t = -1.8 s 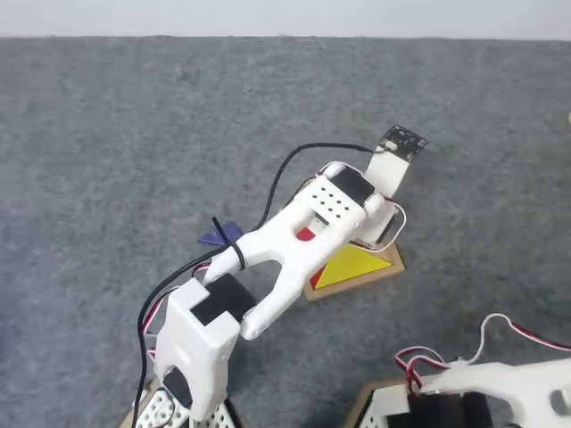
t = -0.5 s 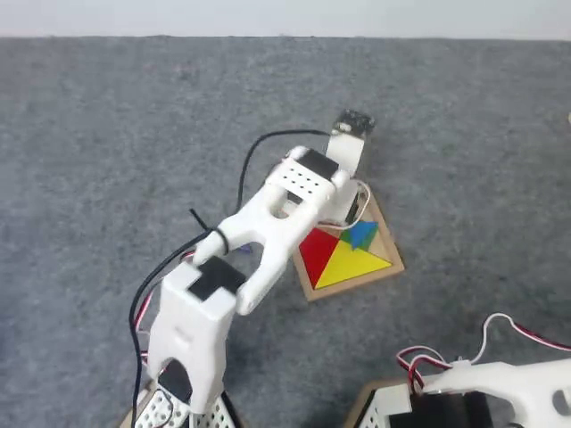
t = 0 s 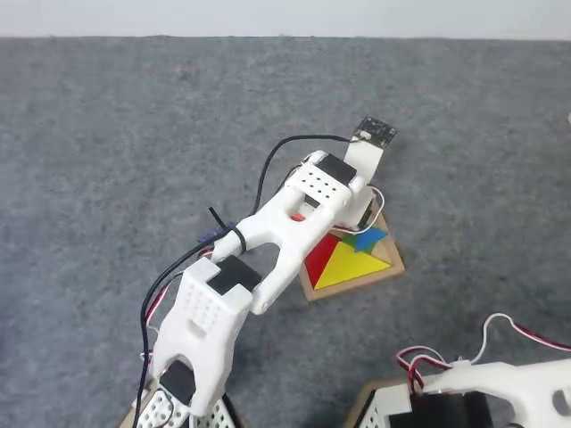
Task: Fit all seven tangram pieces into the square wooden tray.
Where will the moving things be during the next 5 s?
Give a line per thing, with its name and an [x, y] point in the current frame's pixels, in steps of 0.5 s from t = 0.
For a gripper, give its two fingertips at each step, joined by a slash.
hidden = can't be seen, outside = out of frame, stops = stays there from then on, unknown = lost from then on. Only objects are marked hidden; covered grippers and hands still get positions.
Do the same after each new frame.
small blue triangle: [368, 237] [368, 238] [367, 242] [357, 237] [362, 235] hidden [363, 235] [365, 237] [368, 240] [380, 250] [379, 249]
left gripper: [349, 220]/[359, 225] [357, 221]/[367, 226] [358, 224]/[367, 230] [347, 221]/[357, 225] [352, 228]/[361, 233] [355, 232]/[364, 238] [340, 216]/[349, 221] [347, 221]/[357, 227] [355, 226]/[364, 232] [369, 238]/[378, 244] [372, 243]/[381, 250]

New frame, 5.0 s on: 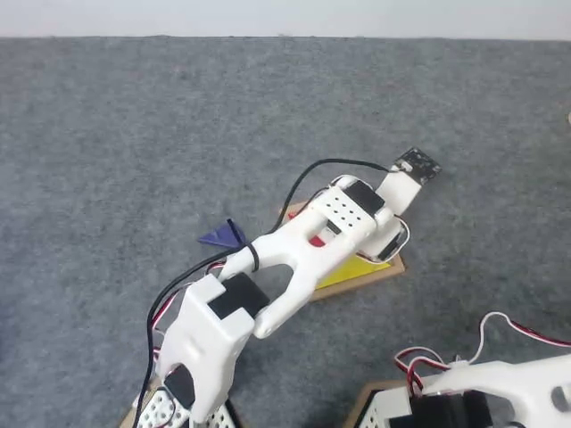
left gripper: [372, 243]/[381, 250] [368, 235]/[377, 241] [370, 239]/[379, 245] [372, 243]/[381, 249] [266, 216]/[277, 221] [167, 204]/[180, 206] [207, 226]/[219, 230] [203, 228]/[216, 230] [200, 228]/[214, 229] stops
right gripper: outside outside outside outside outside [472, 232]/[483, 232] [450, 224]/[460, 222] [393, 204]/[402, 201] [381, 205]/[391, 202] [370, 206]/[379, 203] [358, 215]/[367, 212]

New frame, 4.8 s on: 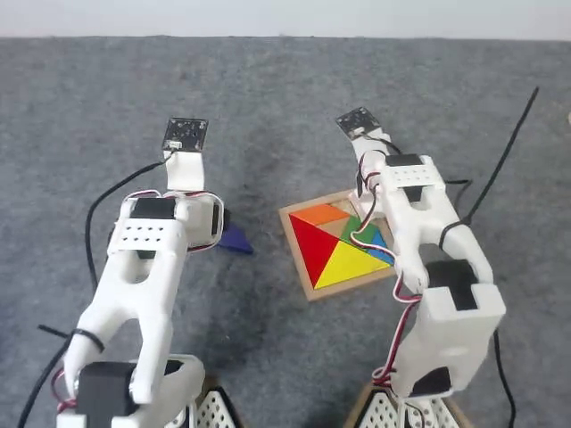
small blue triangle: [379, 249] [363, 271] [349, 289] stops
purple triangle: [227, 238] [227, 238] [227, 238] [227, 238] [227, 238] [231, 230] [236, 221] [241, 211] [241, 208] [241, 205] [236, 210]
square wooden tangram tray: [341, 242] [325, 260] [312, 276] stops
left gripper: [196, 226]/[211, 228] [196, 226]/[211, 228] [196, 227]/[211, 230] [196, 232]/[211, 239] [195, 236]/[211, 249] [202, 229]/[216, 244] [210, 219]/[223, 235] [218, 209]/[231, 226] [229, 201]/[244, 220] [241, 194]/[260, 215] [237, 195]/[254, 214]
right gripper: [363, 207]/[372, 204] [350, 226]/[359, 224] [349, 245]/[358, 243] [394, 259]/[404, 258] [440, 274]/[450, 273] [449, 279]/[460, 279] [449, 281]/[460, 281] stops

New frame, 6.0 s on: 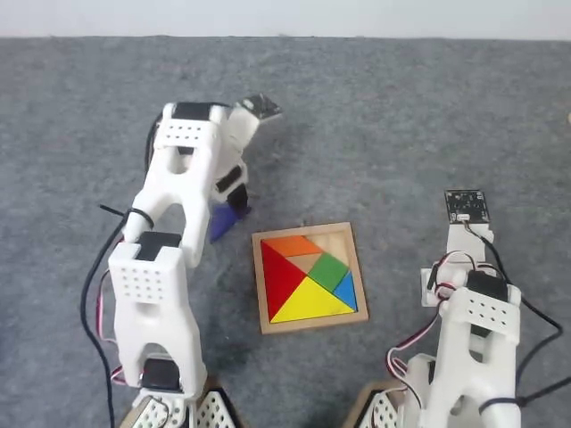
purple triangle: [225, 219] [225, 219] [225, 220] [229, 224] [239, 228] [248, 224] [248, 205] [286, 232] [324, 256] [335, 254] [333, 247]
left gripper: [229, 196]/[243, 213] [219, 209]/[236, 230] [218, 210]/[231, 227] [220, 213]/[231, 226] [232, 216]/[243, 229] [245, 214]/[255, 226] [246, 195]/[256, 208] [277, 225]/[279, 242] [313, 251]/[308, 268] [330, 247]/[326, 261] [329, 240]/[327, 253]
right gripper: [450, 284]/[460, 284] [450, 284]/[460, 284] [450, 284]/[460, 284] [450, 284]/[460, 284] [450, 284]/[460, 284] [450, 284]/[460, 284] [450, 284]/[460, 284] [453, 285]/[463, 286] [470, 288]/[481, 290] [495, 292]/[505, 295] [495, 292]/[505, 296]

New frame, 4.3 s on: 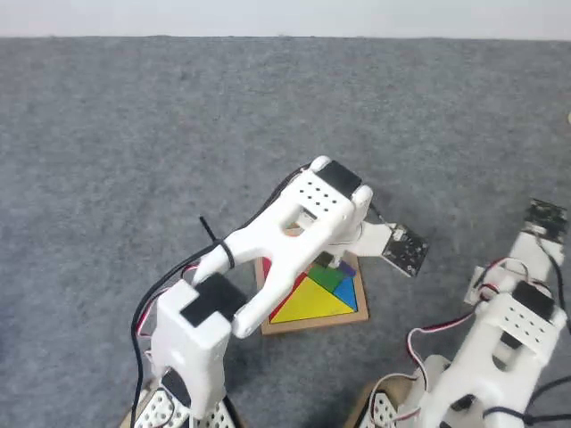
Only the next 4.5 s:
purple triangle: [337, 258] [333, 248] stops
left gripper: [330, 251]/[326, 265] [329, 243]/[327, 256] [329, 237]/[327, 249] [330, 226]/[329, 238] [319, 206]/[322, 218] [285, 204]/[291, 214] [239, 219]/[247, 224] [192, 233]/[203, 235] [175, 244]/[186, 245] [176, 251]/[187, 252]
right gripper: [493, 291]/[503, 294] [497, 293]/[507, 297] [493, 290]/[503, 294] [492, 289]/[502, 292] [486, 286]/[496, 289] [468, 282]/[478, 284] [445, 278]/[455, 278] [421, 274]/[431, 272] [418, 279]/[429, 277] [426, 287]/[437, 286]

